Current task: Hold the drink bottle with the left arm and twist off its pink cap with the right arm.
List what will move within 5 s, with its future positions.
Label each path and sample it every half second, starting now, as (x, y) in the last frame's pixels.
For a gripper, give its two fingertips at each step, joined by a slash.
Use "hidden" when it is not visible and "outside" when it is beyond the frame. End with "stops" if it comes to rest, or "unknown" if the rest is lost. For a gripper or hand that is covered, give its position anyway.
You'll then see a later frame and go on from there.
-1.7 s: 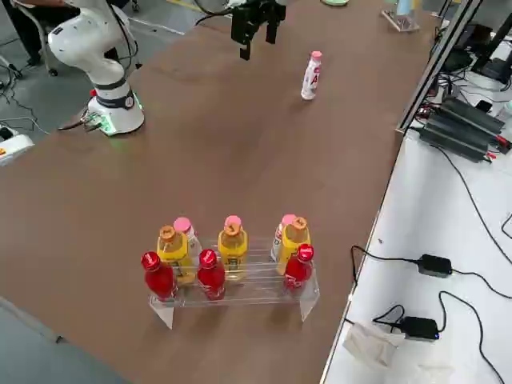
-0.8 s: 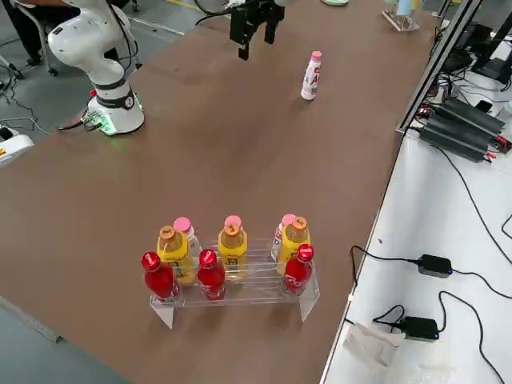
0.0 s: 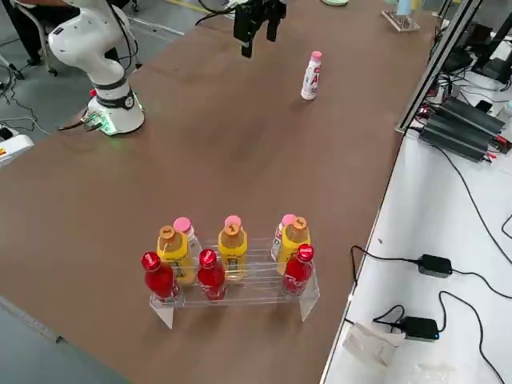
left gripper: (246, 57)/(271, 41) (248, 56)/(272, 40) (249, 55)/(273, 39) (252, 53)/(275, 36) (252, 59)/(274, 42) (251, 66)/(273, 50) (256, 71)/(275, 54) (258, 74)/(275, 56) (258, 75)/(275, 57) stops
right gripper: outside outside outside outside outside (334, 30)/(357, 34) (322, 46)/(345, 50) (316, 55)/(338, 59) (313, 60)/(335, 64) (311, 64)/(332, 69) (308, 68)/(330, 73)

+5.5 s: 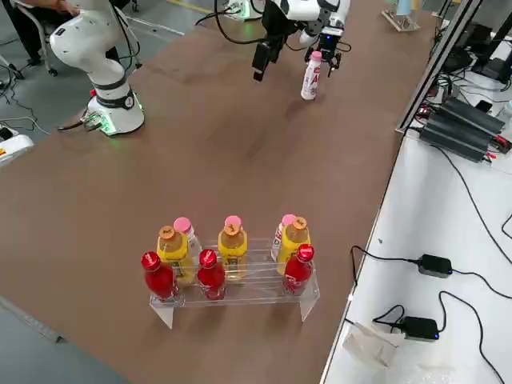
left gripper: (258, 80)/(274, 62) (260, 80)/(275, 62) (262, 80)/(277, 62) (265, 80)/(279, 62) (267, 80)/(280, 61) (267, 80)/(281, 61) (267, 80)/(281, 62) (268, 80)/(281, 62) (268, 79)/(282, 62) (276, 78)/(288, 60) (285, 77)/(297, 59)
right gripper: (306, 72)/(329, 77) (304, 73)/(326, 78) (301, 75)/(323, 79) (298, 76)/(320, 81) (301, 77)/(322, 81) (302, 78)/(323, 83) (303, 79)/(324, 84) (301, 80)/(322, 85) stops

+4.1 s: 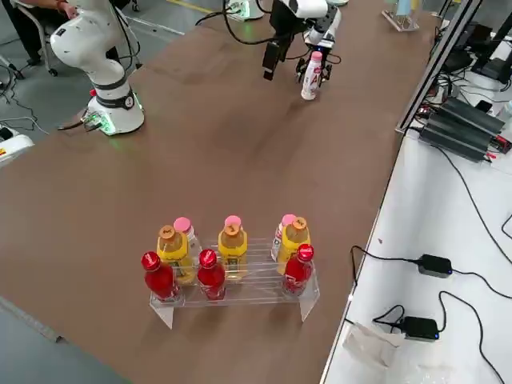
left gripper: (268, 79)/(282, 62) (278, 78)/(290, 60) (287, 77)/(298, 59) (297, 74)/(306, 56) (308, 66)/(314, 49) (311, 63)/(317, 47) (313, 63)/(318, 46) (313, 62)/(320, 47) (314, 61)/(321, 48) stops

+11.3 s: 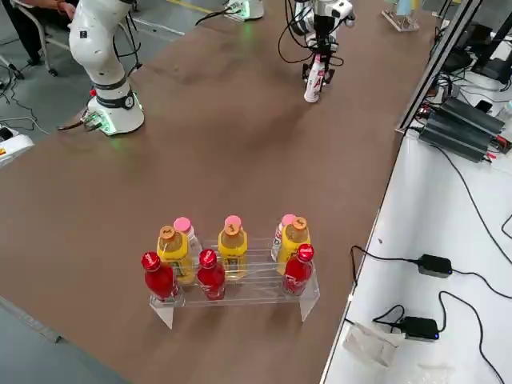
white drink bottle: (315, 81) (317, 81) (319, 81) (320, 81) (320, 81) (321, 81) (321, 81) (322, 81) (323, 81) (326, 80) (330, 80)
pink bottle cap: (320, 58) (321, 58) (322, 58) (322, 60) (322, 66) (314, 82) (306, 98) (302, 111) (300, 122) stops
left gripper: (324, 62)/(317, 54) (325, 62)/(318, 54) (325, 62)/(319, 54) (326, 64)/(319, 56) (326, 70)/(318, 62) (318, 86)/(311, 78) (310, 102)/(304, 94) (305, 113)/(300, 106) (302, 121)/(298, 114) (306, 103)/(307, 95) (310, 86)/(315, 77)
right gripper: (307, 84)/(321, 87) (309, 84)/(323, 87) (310, 84)/(324, 87) (311, 84)/(326, 87) (311, 84)/(326, 87) (312, 84)/(326, 87) (313, 84)/(327, 87) (314, 84)/(328, 87) (315, 84)/(330, 87) (322, 77)/(340, 82) (328, 70)/(351, 77)

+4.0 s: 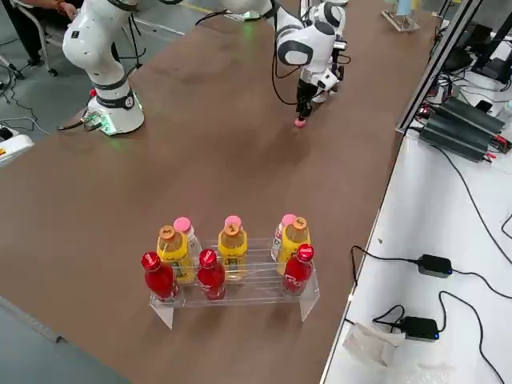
left gripper: (302, 121)/(298, 114) (306, 103)/(307, 95) (310, 86)/(315, 77) (279, 69)/(289, 54) (247, 54)/(261, 34) (244, 50)/(259, 30) (241, 46)/(256, 27) (245, 46)/(259, 28) (250, 48)/(264, 30) (252, 50)/(266, 32) (249, 51)/(266, 33)
right gripper: (315, 84)/(330, 87) (322, 77)/(340, 82) (328, 70)/(351, 77) (344, 52)/(360, 60) (359, 35)/(368, 45) outside outside outside outside outside outside

